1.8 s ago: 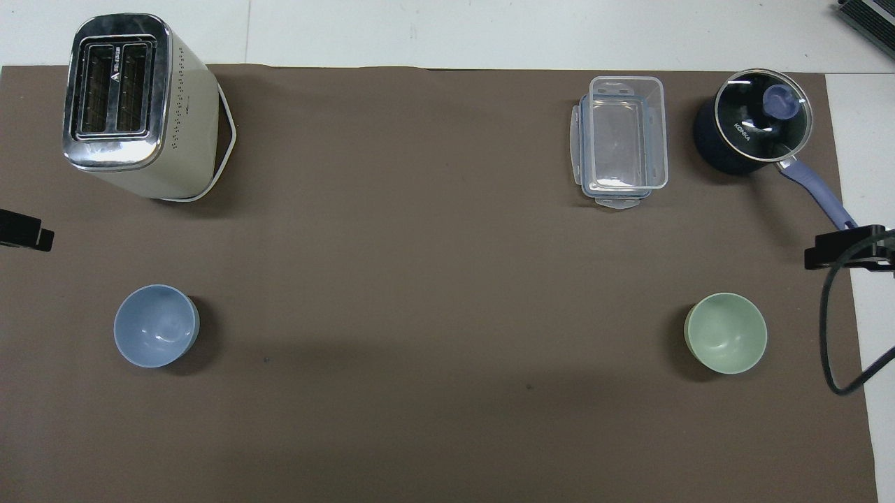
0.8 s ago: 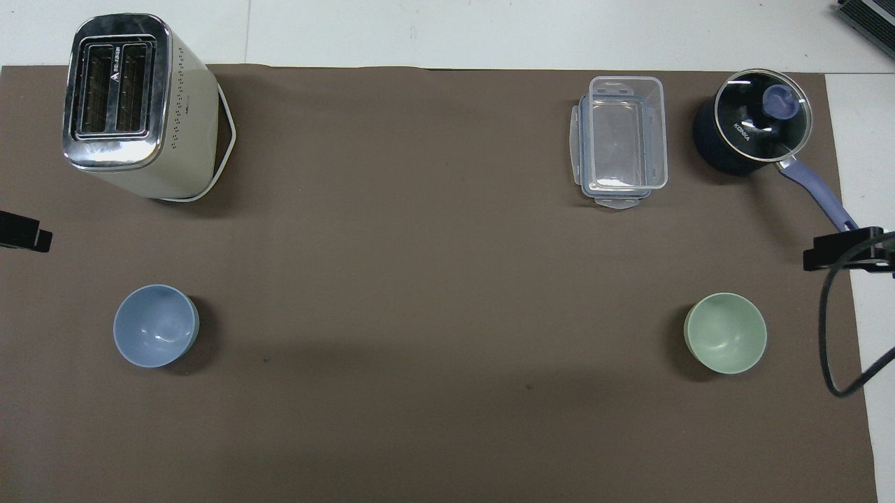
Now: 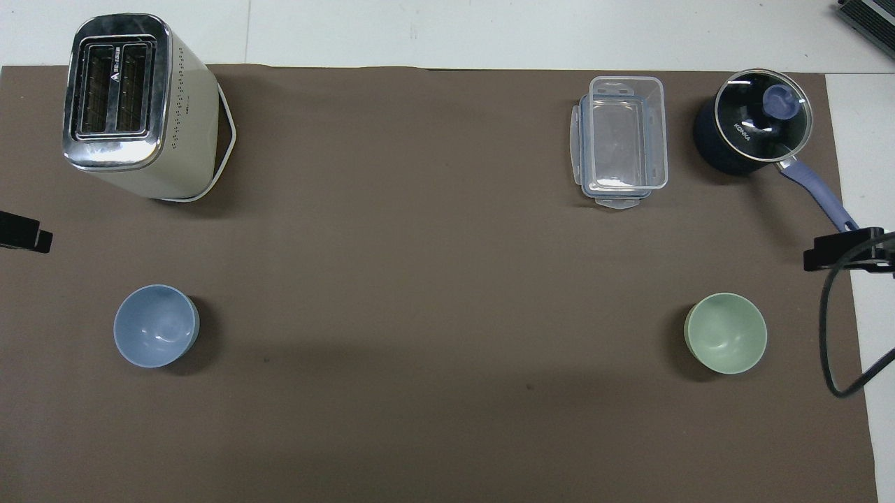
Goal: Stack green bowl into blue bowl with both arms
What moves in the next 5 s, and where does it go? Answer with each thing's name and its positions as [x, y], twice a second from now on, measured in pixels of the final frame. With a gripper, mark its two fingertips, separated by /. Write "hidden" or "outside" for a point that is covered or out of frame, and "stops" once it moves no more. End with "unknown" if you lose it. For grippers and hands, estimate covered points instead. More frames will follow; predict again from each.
robot's left gripper: [41, 241]/outside [41, 241]/outside [42, 242]/outside [43, 242]/outside [46, 242]/outside [50, 242]/outside [40, 232]/outside [55, 252]/outside [102, 278]/[44, 273] [116, 308]/[66, 303] [131, 312]/[88, 309]

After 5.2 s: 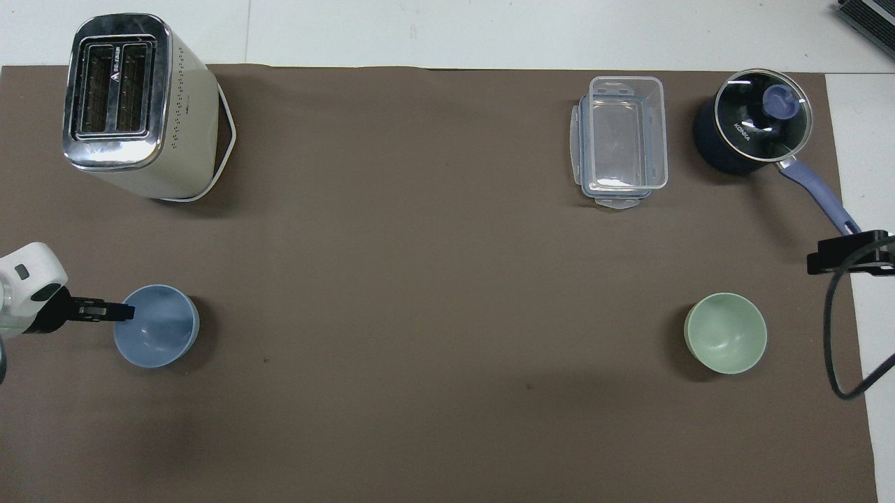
blue bowl: [155, 326] [161, 314] [159, 314] [150, 305] [160, 301] [328, 305] [410, 316] [428, 320] stops
robot's left gripper: [128, 311]/[101, 309] [120, 310]/[118, 310] [120, 310]/[118, 310] [109, 299]/[107, 299] [234, 290]/[231, 290] [355, 311]/[353, 312] [395, 323]/[391, 323] [413, 319]/[369, 322] [339, 284]/[279, 285] [177, 225]/[105, 222] [72, 218]/outside
robot's right gripper: [894, 271]/[811, 264] [894, 271]/[811, 264] [894, 271]/[812, 264] [894, 271]/[812, 264] outside/[814, 264] [882, 263]/[804, 255] [843, 289]/[780, 290] [800, 324]/[748, 326] [780, 316]/[731, 320] [761, 315]/[732, 318] [759, 309]/[757, 309]

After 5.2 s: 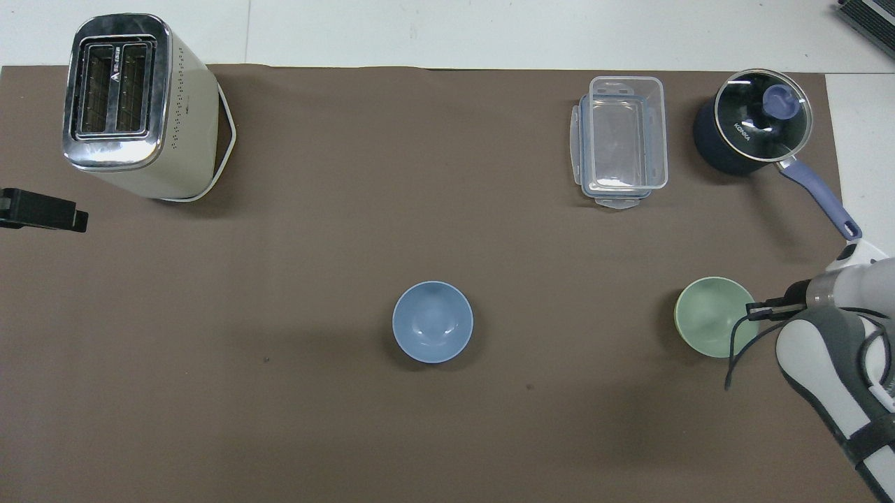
green bowl: [716, 317] [734, 281] [586, 283] [474, 308] [439, 316] [439, 314] [435, 313] [429, 314] stops
robot's left gripper: [76, 219]/outside [80, 240]/[3, 234] stops
robot's right gripper: [774, 300]/[772, 300] [755, 258]/[753, 259] [615, 278]/[613, 278] [490, 307]/[487, 307] [482, 309]/[480, 309] [480, 306]/[478, 306] [475, 311]/[473, 311] stops

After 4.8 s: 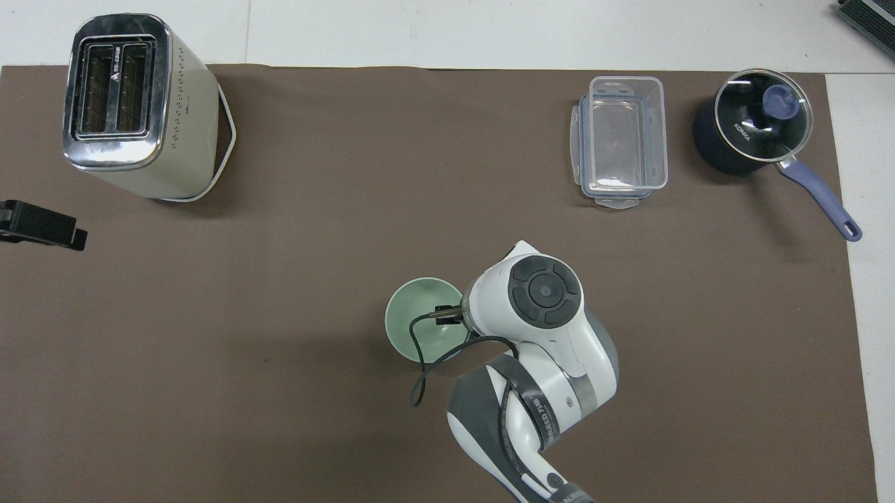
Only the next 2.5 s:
robot's right gripper: [469, 314]/[467, 315] [483, 311]/[460, 313] [515, 285]/[462, 287] [597, 234]/[537, 231] [657, 217]/[590, 207] [790, 220]/[714, 202]

